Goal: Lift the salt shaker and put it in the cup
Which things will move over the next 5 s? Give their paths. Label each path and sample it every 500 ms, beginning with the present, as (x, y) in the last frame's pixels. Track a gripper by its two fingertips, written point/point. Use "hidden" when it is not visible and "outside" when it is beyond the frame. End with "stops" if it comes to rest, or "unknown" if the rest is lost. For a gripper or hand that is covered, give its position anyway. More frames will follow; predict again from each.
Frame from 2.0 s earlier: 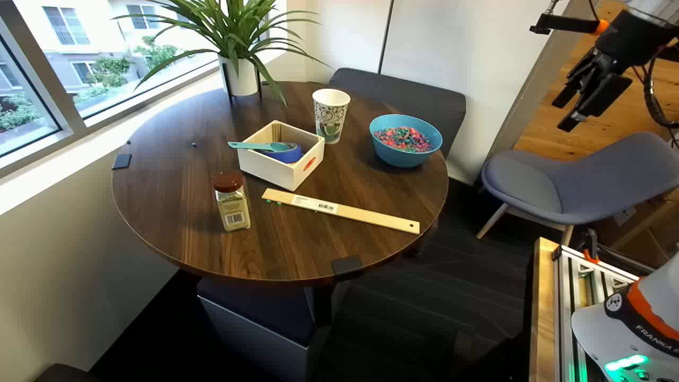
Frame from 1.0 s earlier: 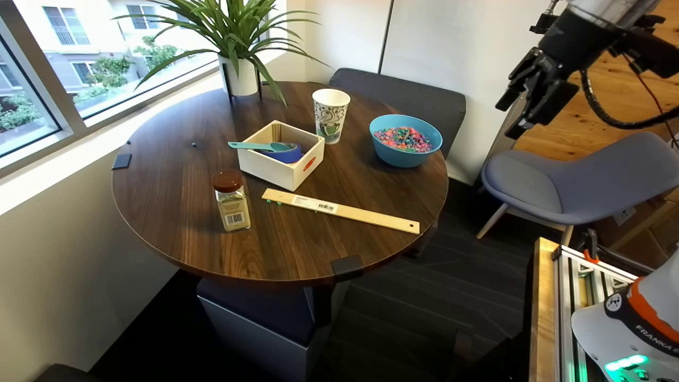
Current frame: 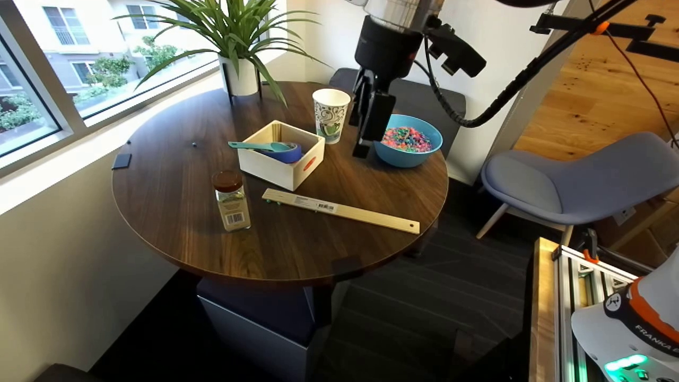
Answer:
glass salt shaker with dark red lid: (231, 201) (231, 201) (231, 201) (231, 201) (231, 201) (231, 201) (229, 179) (219, 97) (242, 34) (269, 18) (300, 11)
gripper: (354, 125)/(359, 155) (313, 140)/(313, 174) (258, 149)/(265, 189) (238, 159)/(243, 195) (238, 182)/(241, 213) (227, 192)/(230, 216) (221, 192)/(223, 212) (191, 121)/(186, 142) (257, 8)/(244, 19) (260, 11)/(247, 23) (314, 0)/(302, 10)

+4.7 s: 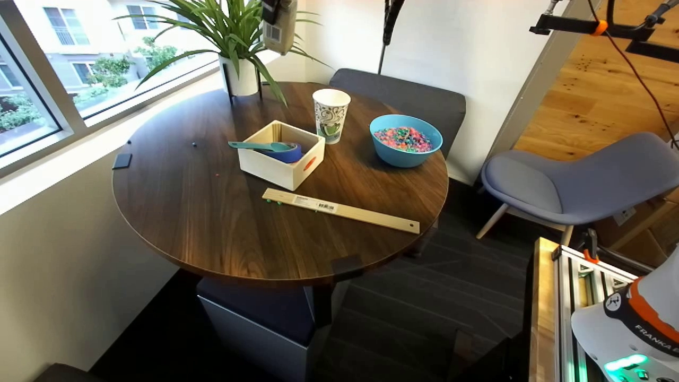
glass salt shaker with dark red lid: (279, 19) (319, 4) (328, 3) (334, 8) (338, 24) (341, 40) (345, 56) (346, 71) (341, 84) (336, 101) (327, 112)
gripper: (282, 8)/(269, 20) outside/(311, 3) outside (340, 5)/(326, 9) (351, 22)/(338, 23) (346, 47)/(333, 48) (353, 52)/(339, 56) (345, 65)/(331, 68) (343, 70)/(329, 74) (341, 97)/(328, 101) (339, 98)/(318, 105)

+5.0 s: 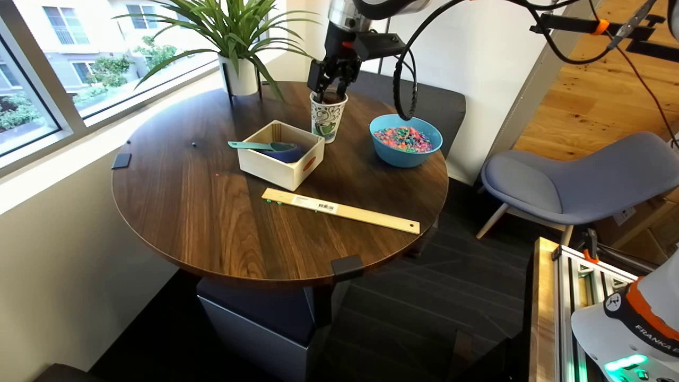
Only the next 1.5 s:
glass salt shaker with dark red lid: (327, 112) (323, 113) (316, 115) (309, 116)
patterned paper cup: (327, 117) (322, 117) (315, 117) (309, 118)
gripper: (339, 98)/(318, 105) (336, 90)/(314, 97) (335, 102)/(327, 105) (329, 73)/(325, 74)

